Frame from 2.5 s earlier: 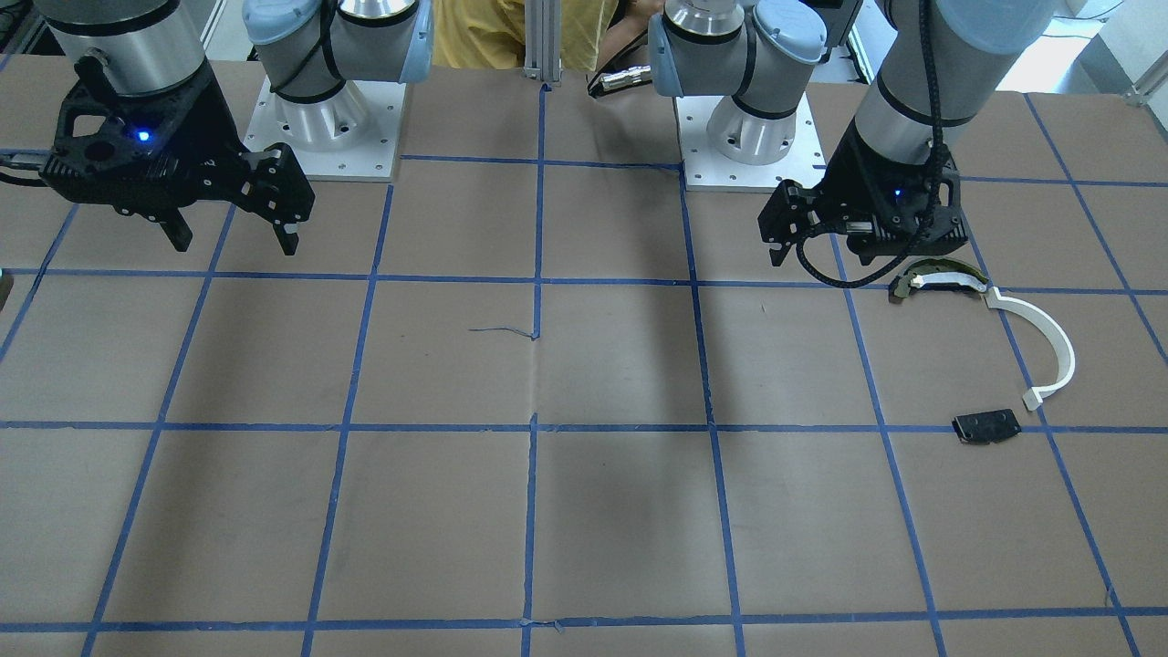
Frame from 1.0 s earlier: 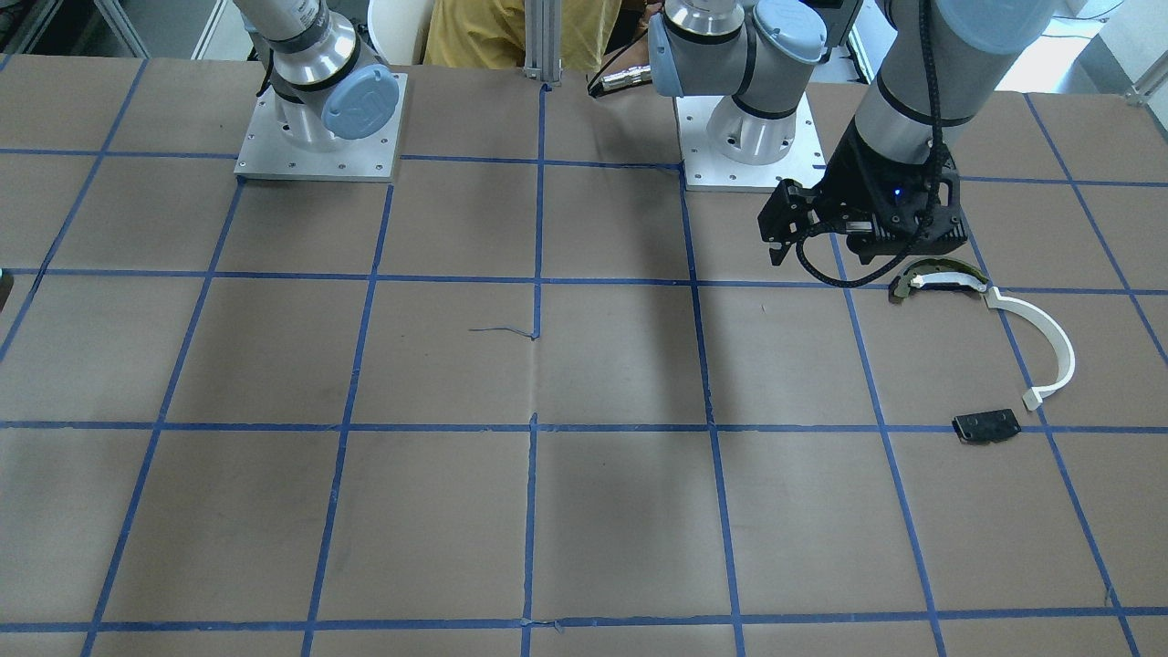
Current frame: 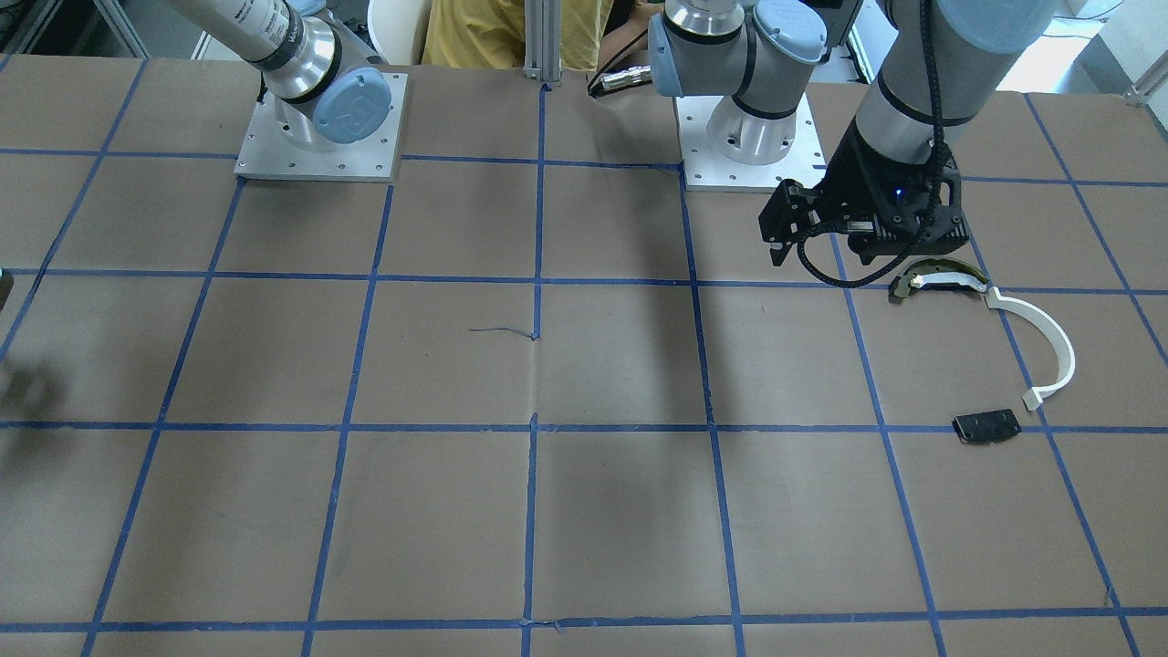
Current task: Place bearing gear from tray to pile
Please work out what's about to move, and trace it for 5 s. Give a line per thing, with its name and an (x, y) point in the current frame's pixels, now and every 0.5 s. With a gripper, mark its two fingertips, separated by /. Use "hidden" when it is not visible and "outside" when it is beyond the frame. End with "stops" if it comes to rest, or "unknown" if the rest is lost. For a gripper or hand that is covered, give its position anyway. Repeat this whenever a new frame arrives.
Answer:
robot's right gripper: outside outside outside outside outside outside outside outside outside (56, 352)/(35, 358) (279, 354)/(259, 355)

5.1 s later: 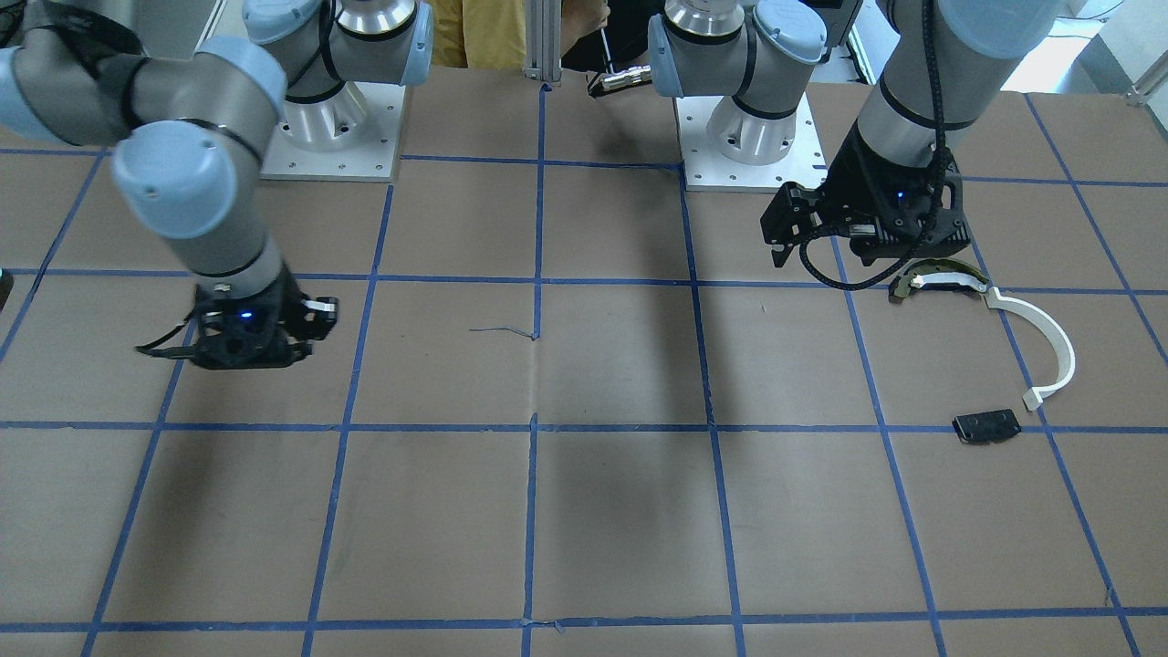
robot's left gripper: (857, 261)/(778, 262) (858, 261)/(779, 262) (853, 266)/(774, 266) (854, 273)/(773, 274) (800, 302)/(722, 300) (668, 365)/(596, 353) (614, 380)/(551, 360) (606, 394)/(549, 371) (601, 397)/(549, 377) (585, 391)/(564, 383) (585, 388)/(570, 383)
robot's right gripper: (306, 350)/(287, 351) (511, 309)/(493, 310) (552, 331)/(535, 333) (550, 358)/(510, 362) (361, 413)/(285, 423) (98, 387)/(9, 401) outside outside outside outside outside

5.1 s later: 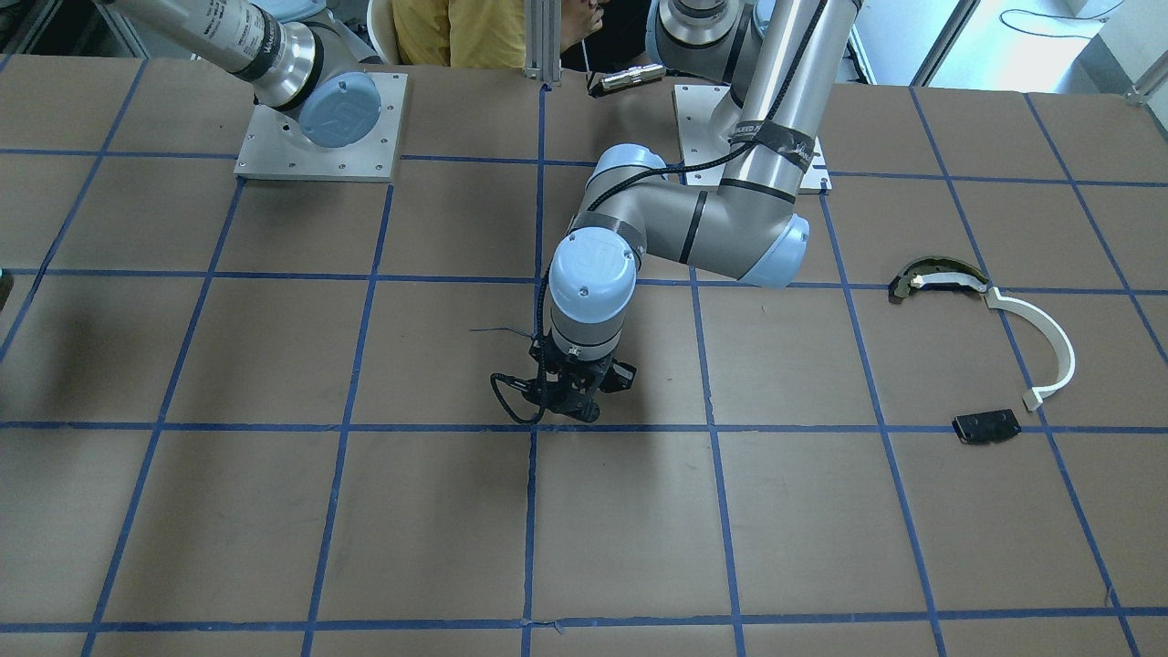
robot's left gripper: (588, 388)/(573, 383) (708, 419)/(691, 416) (929, 400)/(911, 400) (1025, 351)/(1010, 353) (1012, 357)/(998, 359) (1003, 359)/(989, 360) (995, 361)/(981, 362) (988, 359)/(972, 359) (1003, 358)/(964, 359) (1005, 359)/(962, 360) (1008, 370)/(962, 369)
robot's right gripper: outside outside outside outside outside outside outside outside outside outside (95, 365)/(74, 373)

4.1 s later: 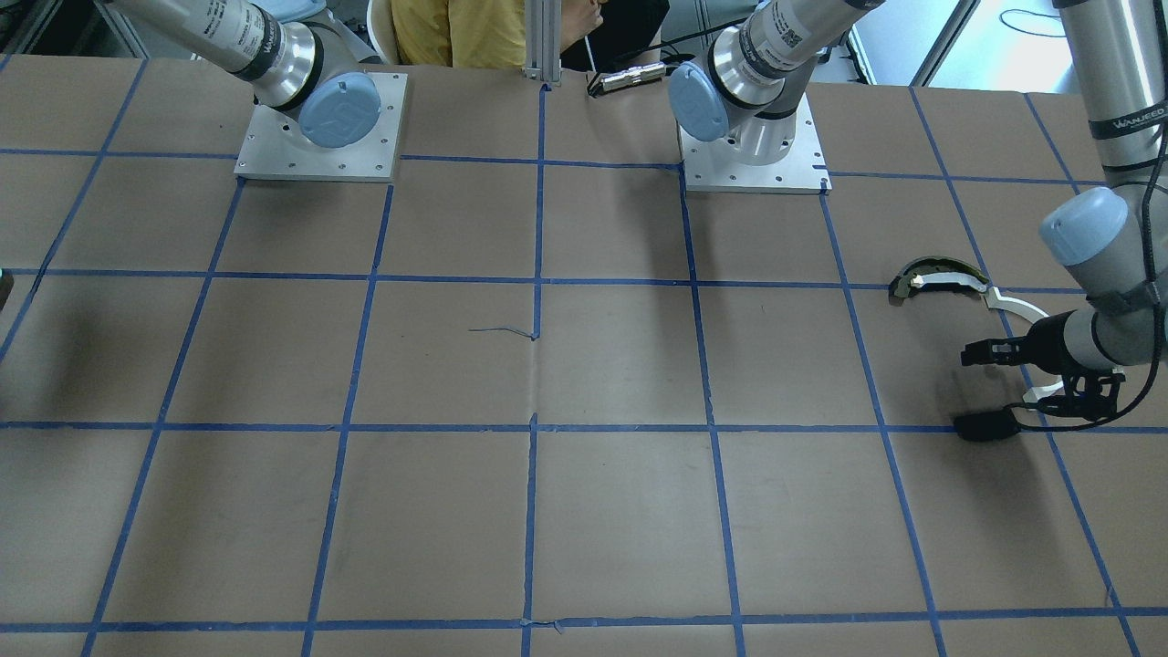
robot's left gripper: (1005, 358)/(963, 359) (1004, 360)/(962, 360) (1014, 376)/(963, 374) (1039, 403)/(973, 399) (1027, 415)/(961, 410) (950, 442)/(877, 428) (819, 444)/(749, 422) (665, 416)/(598, 396) (606, 416)/(545, 393) (599, 416)/(545, 395) (592, 414)/(544, 395)
robot's right gripper: outside outside (151, 368)/(130, 375) (425, 386)/(405, 387) (553, 393)/(536, 393) (531, 411)/(486, 416) (348, 377)/(256, 393) (353, 269)/(256, 275) (341, 229)/(234, 238) (317, 245)/(209, 254) (324, 275)/(225, 283)

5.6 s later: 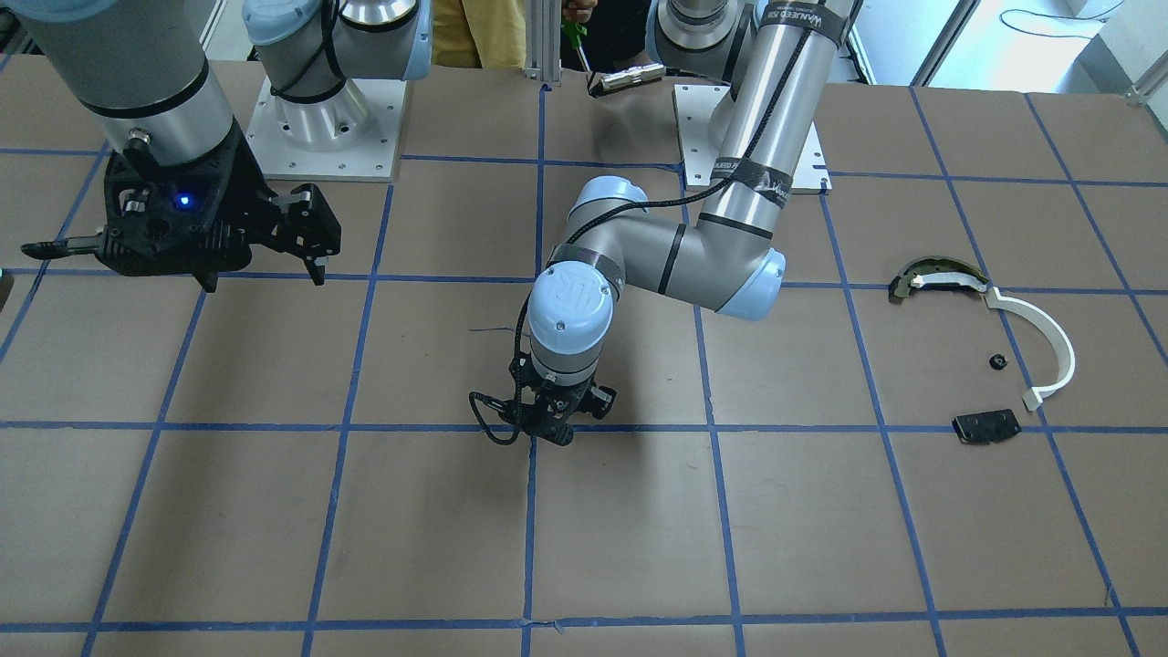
robot's left gripper: (574, 408)/(546, 396) (572, 411)/(554, 403) (695, 439)/(673, 435) (922, 426)/(900, 428) (1033, 374)/(1013, 375) (1024, 354)/(1006, 354) (1002, 358)/(985, 357) (997, 358)/(979, 358) (1014, 358)/(972, 357) (1031, 372)/(968, 367) (1007, 340)/(928, 337)

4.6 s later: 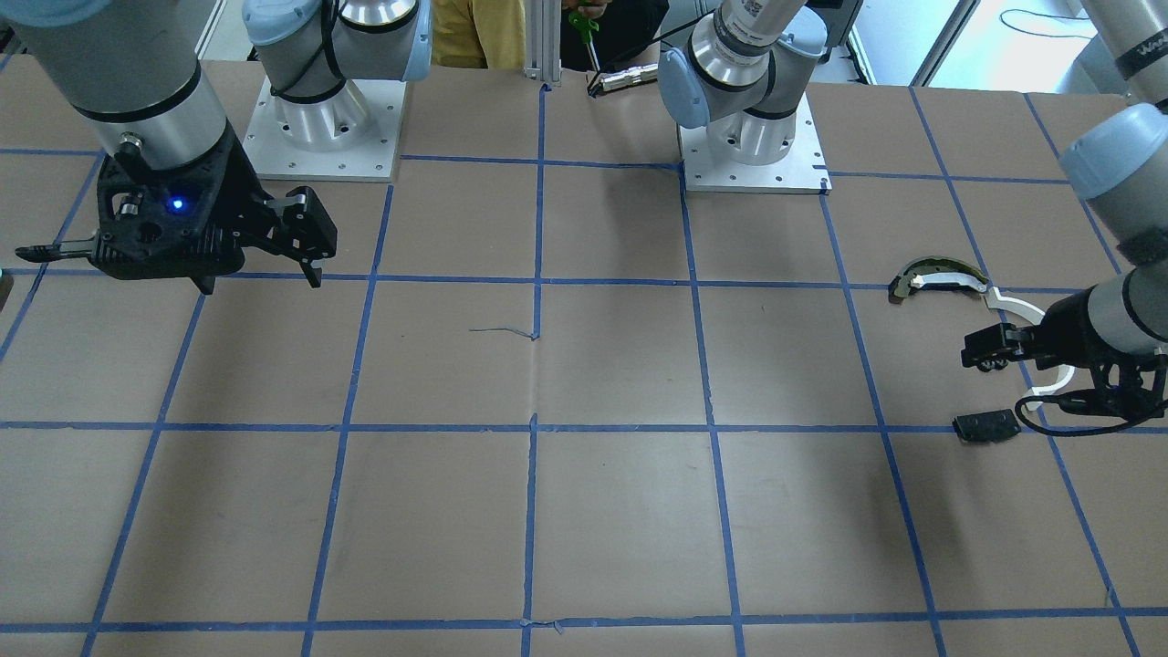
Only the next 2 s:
robot's left gripper: (1030, 364)/(963, 361) (980, 327)/(897, 323) (873, 286)/(790, 289) (836, 271)/(755, 270) (842, 270)/(762, 270)

